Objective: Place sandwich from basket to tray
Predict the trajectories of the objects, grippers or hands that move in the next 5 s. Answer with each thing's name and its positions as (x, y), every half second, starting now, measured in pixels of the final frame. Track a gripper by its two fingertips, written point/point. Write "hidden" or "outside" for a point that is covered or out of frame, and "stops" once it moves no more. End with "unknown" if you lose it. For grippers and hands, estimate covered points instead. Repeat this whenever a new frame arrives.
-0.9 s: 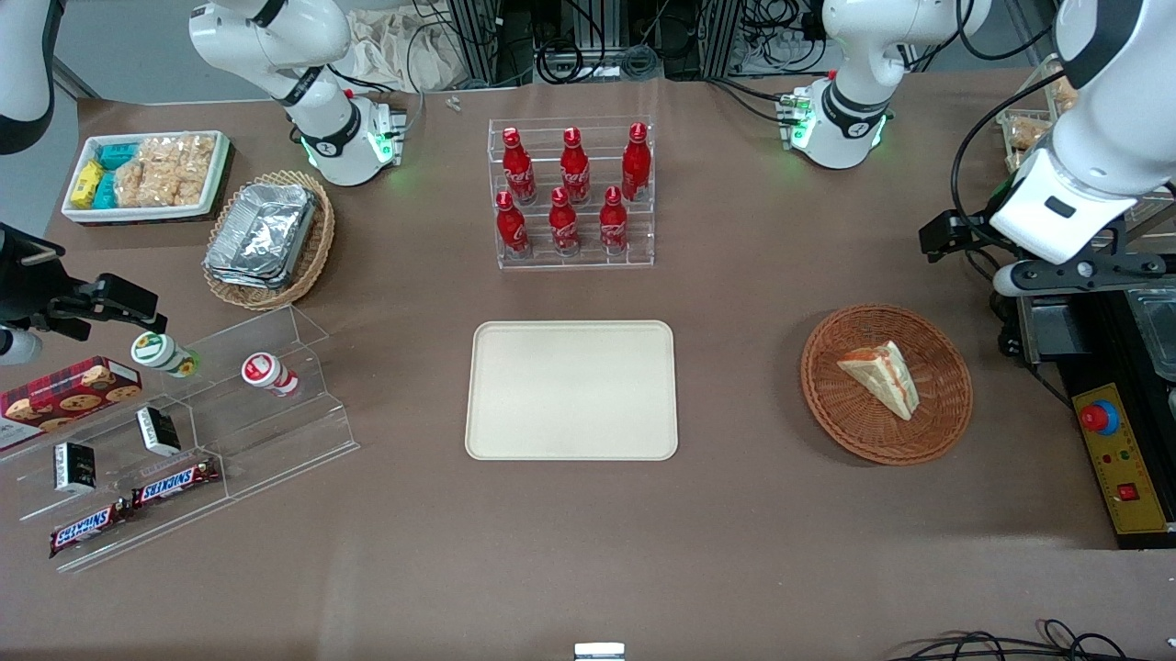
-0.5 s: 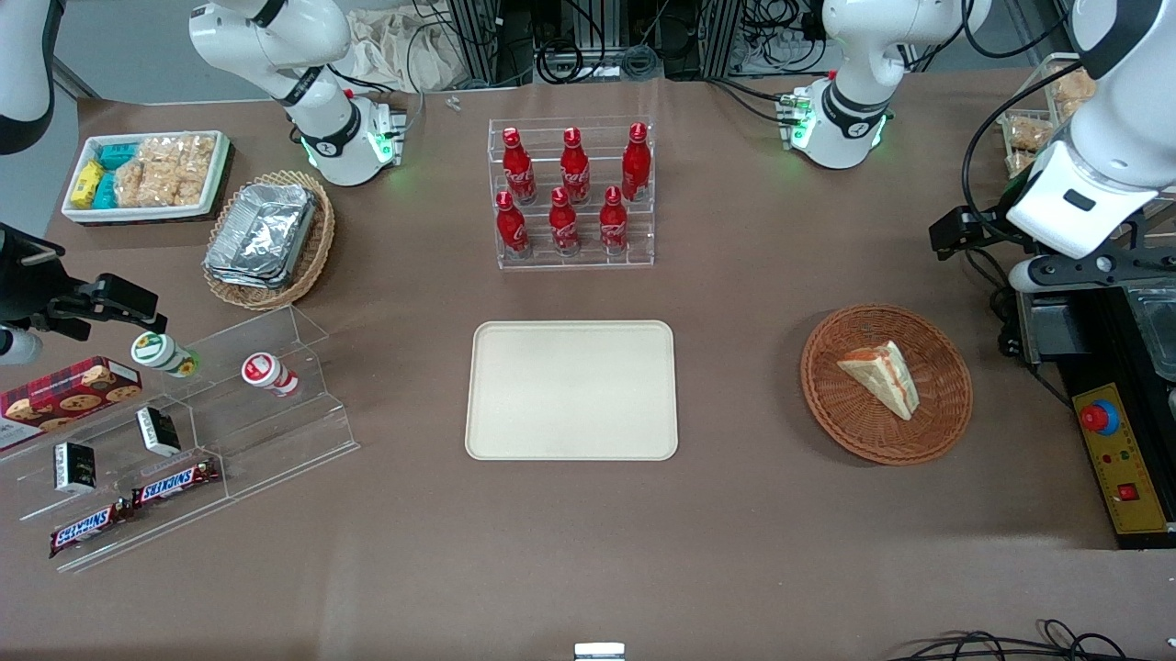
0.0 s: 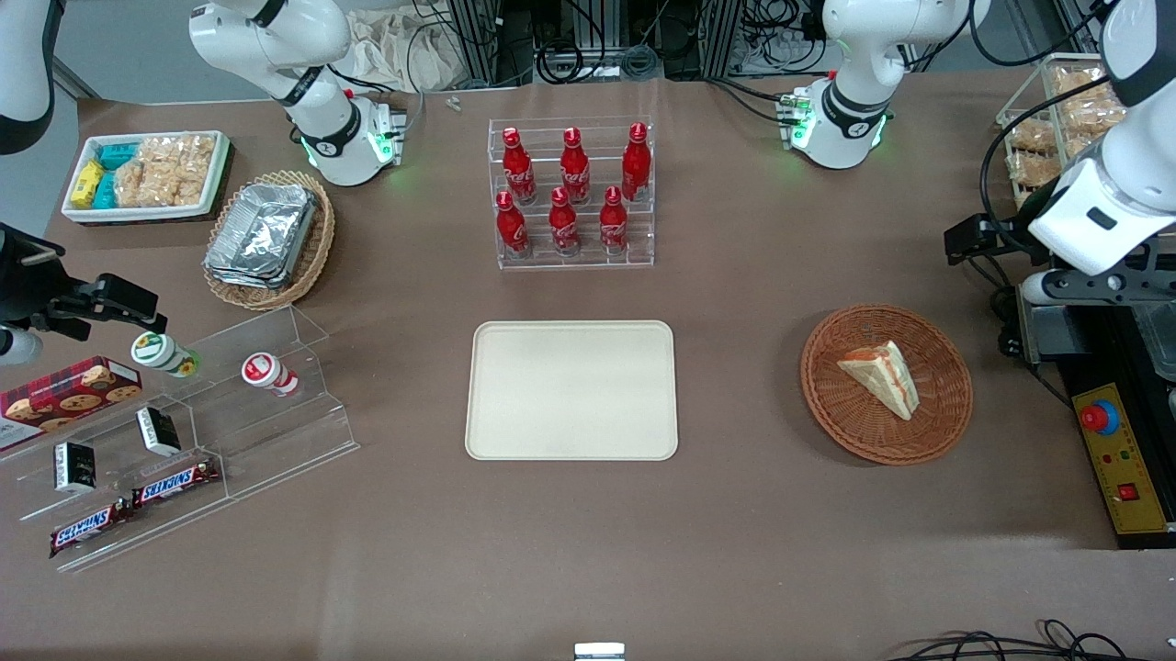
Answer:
triangular wrapped sandwich: (882, 376) (882, 376) (883, 379) (885, 382) (885, 380) (884, 353) (732, 367) (654, 378) (645, 382) stops
gripper: (950, 269)/(1025, 269) (913, 328)/(973, 316) (894, 377)/(933, 345) (867, 385)/(895, 356) (878, 384)/(890, 371) (872, 337)/(884, 332) (699, 336)/(711, 336) (636, 361)/(646, 362) (626, 371)/(661, 371) (690, 368)/(748, 359) (803, 327)/(869, 318)

